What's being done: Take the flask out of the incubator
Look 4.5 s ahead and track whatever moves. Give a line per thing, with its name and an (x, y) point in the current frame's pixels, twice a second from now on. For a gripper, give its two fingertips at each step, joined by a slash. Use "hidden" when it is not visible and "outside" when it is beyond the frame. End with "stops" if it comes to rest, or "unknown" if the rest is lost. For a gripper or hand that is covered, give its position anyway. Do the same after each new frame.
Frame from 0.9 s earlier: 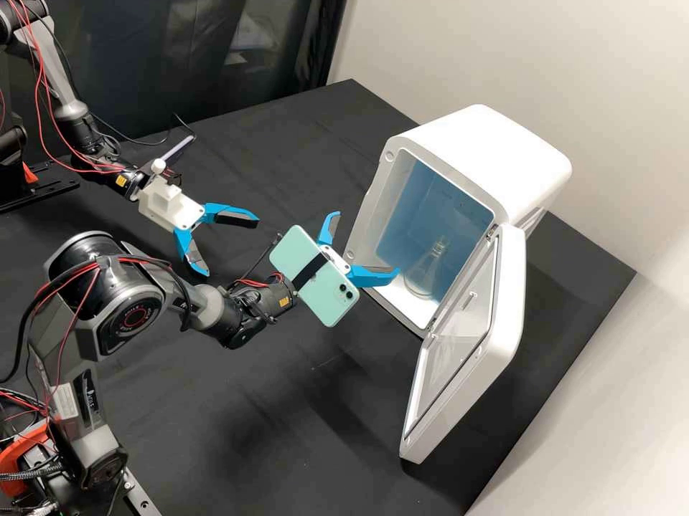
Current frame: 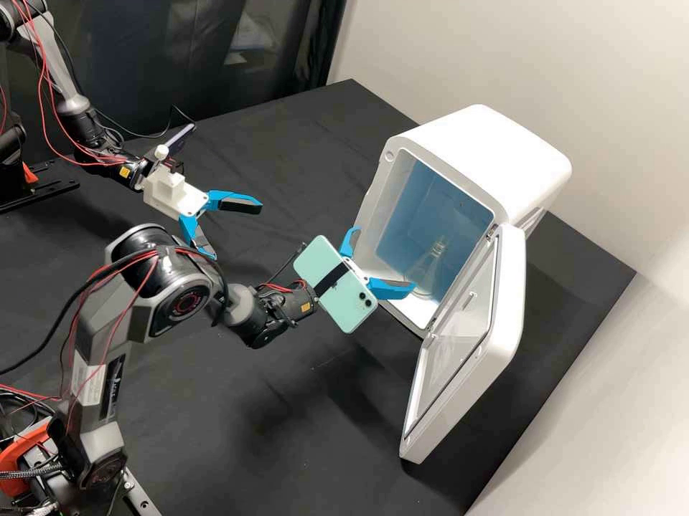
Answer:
left gripper: (261, 211)/(216, 260) (260, 212)/(213, 261) (260, 213)/(210, 262) (258, 215)/(206, 264) (256, 216)/(202, 267) stops
right gripper: (360, 228)/(416, 286) (371, 227)/(425, 281) (382, 226)/(434, 276) (392, 229)/(442, 276) (401, 233)/(449, 280) (412, 239)/(457, 285) (420, 239)/(462, 284) (428, 240)/(462, 277) (435, 249)/(458, 271) (438, 250)/(457, 269)

